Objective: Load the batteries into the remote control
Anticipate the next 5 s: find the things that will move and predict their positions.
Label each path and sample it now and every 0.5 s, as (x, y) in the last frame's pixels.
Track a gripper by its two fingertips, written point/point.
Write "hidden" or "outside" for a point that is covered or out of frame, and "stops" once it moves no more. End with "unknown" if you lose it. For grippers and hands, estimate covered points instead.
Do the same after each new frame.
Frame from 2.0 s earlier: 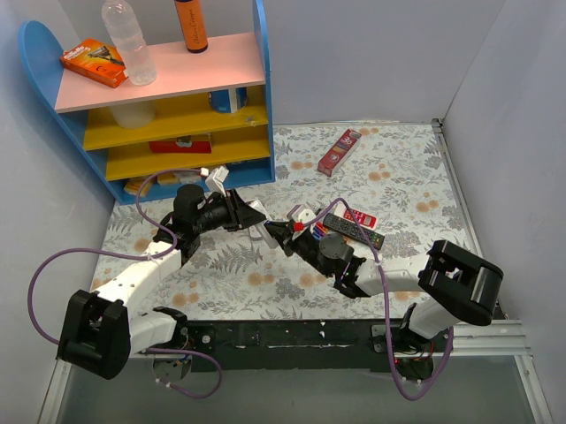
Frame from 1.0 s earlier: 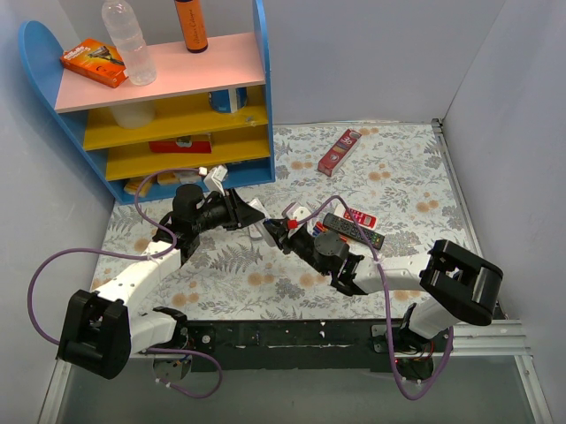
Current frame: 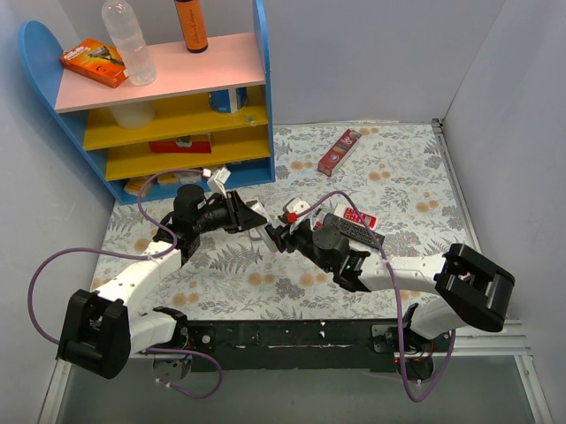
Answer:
white remote control: (264, 227) (265, 229) (266, 231) (268, 231) (270, 231) (269, 231) (267, 237) stops
robot's left gripper: (263, 220)/(267, 219) (263, 221)/(267, 220) (264, 222)/(267, 222) (265, 223)/(268, 222) (266, 223)/(270, 222) (268, 223)/(271, 223) (267, 229)/(271, 229) stops
robot's right gripper: (267, 226)/(279, 216) (266, 229)/(279, 217) (266, 232)/(279, 220) (268, 230)/(281, 219) (271, 230)/(282, 213) (276, 243)/(279, 226) (273, 243)/(273, 232) (272, 243)/(271, 235) stops

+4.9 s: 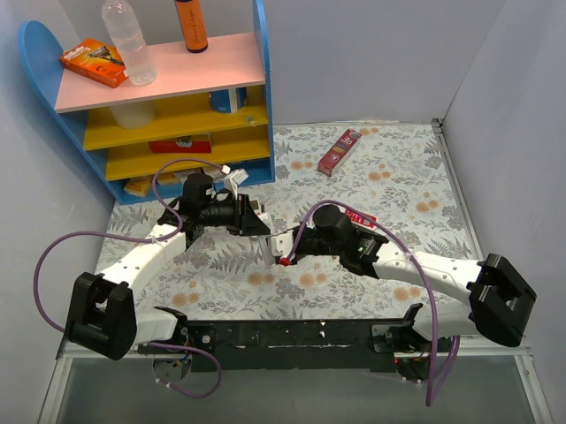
white remote control: (266, 238) (265, 237) (265, 232) (265, 230) (264, 229) (264, 229) (263, 229) (262, 228) (259, 227) stops
robot's left gripper: (267, 230)/(270, 230) (266, 228)/(269, 229) (264, 223)/(268, 224) (263, 221)/(266, 223) (262, 221)/(266, 222) (262, 221)/(266, 222) (262, 221)/(266, 222) (261, 219)/(265, 220) (260, 218)/(264, 219) (251, 218)/(256, 219) (251, 219)/(256, 219)
robot's right gripper: (269, 241)/(269, 238) (267, 240)/(267, 238) (272, 243)/(272, 241) (279, 246)/(287, 223) (273, 237)/(285, 225) (271, 237)/(280, 228) (267, 236)/(276, 227) (266, 236)/(271, 230) (266, 234)/(272, 228) (287, 242)/(302, 228) (321, 247)/(329, 242)

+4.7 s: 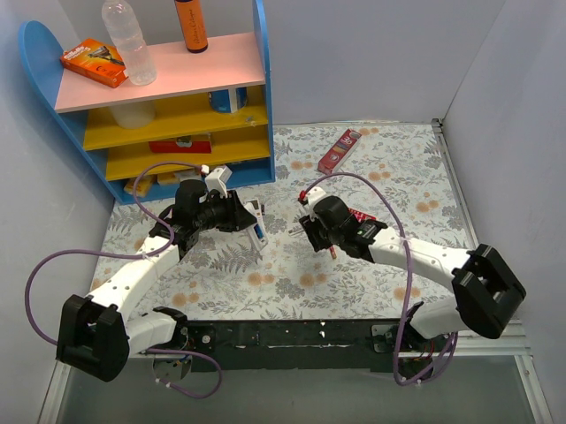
white remote control: (255, 225) (256, 226) (258, 225) (263, 229) (268, 235) (269, 235) (270, 238) (273, 240) stops
blue battery: (258, 231) (259, 232) (262, 231) (267, 235) (273, 240) (273, 239) hidden hidden hidden (281, 249) (281, 249)
blue battery: hidden hidden hidden (301, 237) (278, 236) (276, 241) hidden hidden hidden (281, 247) (283, 250)
robot's left gripper: (251, 218)/(256, 219) (251, 219)/(256, 219) (252, 219)/(257, 219) (260, 219)/(264, 219) (265, 224)/(268, 224) (266, 224)/(268, 224) (266, 229)/(268, 228) (266, 232)/(268, 229) (268, 233)/(269, 230) (273, 231)/(274, 229) (273, 231)/(275, 230)
robot's right gripper: (309, 239)/(320, 231) (321, 245)/(327, 241) (320, 244)/(320, 244) (307, 240)/(307, 240) (280, 242)/(280, 242) (281, 244)/(281, 244) (278, 245)/(278, 245) (277, 247)/(281, 243) (273, 244)/(282, 233) (288, 254)/(289, 244) (285, 253)/(285, 249)

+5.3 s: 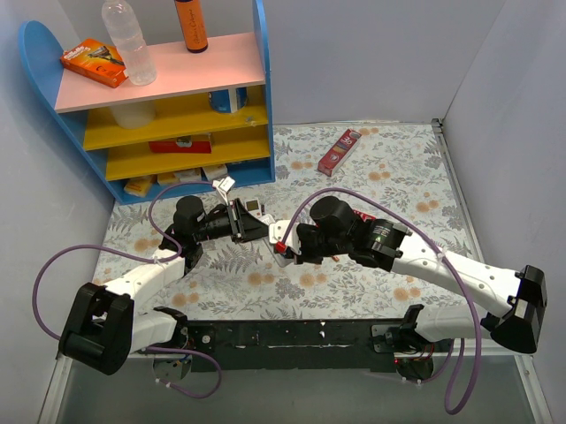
white remote control: (275, 240) (275, 241) (274, 243) (275, 243) (272, 240) (267, 237) (225, 207) (203, 208) (204, 210) (232, 226) (251, 241)
blue battery: hidden hidden hidden hidden hidden (272, 241) (231, 210) (210, 211) (212, 213) (239, 229) hidden
blue battery: hidden hidden (283, 252) (280, 250) (266, 262) (244, 299) (242, 304) hidden hidden hidden hidden
robot's left gripper: (273, 232)/(275, 230) (273, 231)/(275, 230) (272, 234)/(274, 232) (269, 236)/(270, 233) (269, 233)/(270, 230) (263, 232)/(265, 229) (218, 202)/(224, 200) (194, 204)/(200, 201) (196, 205)/(202, 203) (225, 219)/(230, 217) (249, 236)/(252, 234)
robot's right gripper: (285, 255)/(285, 252) (286, 258)/(285, 253) (279, 250)/(279, 249) (278, 247)/(278, 245) (279, 246)/(281, 242) (289, 245)/(293, 235) (277, 284)/(280, 271) (248, 308)/(250, 293) (245, 296)/(245, 293) (262, 284)/(262, 284) (272, 256)/(272, 256)

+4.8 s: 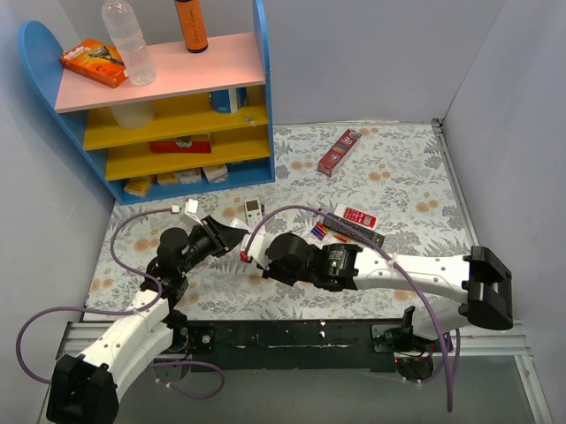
white remote control: (249, 239) (255, 244) (259, 247) (259, 247) (259, 246) (261, 245) (261, 247) (263, 253) stops
robot's left gripper: (244, 232)/(247, 230) (253, 236)/(255, 234) (253, 237)/(254, 235) (254, 238)/(254, 236) (254, 237)/(254, 235) (254, 236)/(254, 234) (255, 237)/(255, 235) (259, 245)/(259, 243) stops
robot's right gripper: (272, 267)/(272, 267) (267, 244)/(267, 244) (268, 248)/(268, 248) (264, 247)/(264, 247) (265, 249)/(266, 247) (262, 250)/(266, 243) (263, 248)/(266, 241) (279, 262)/(279, 257) (276, 265)/(276, 262) stops

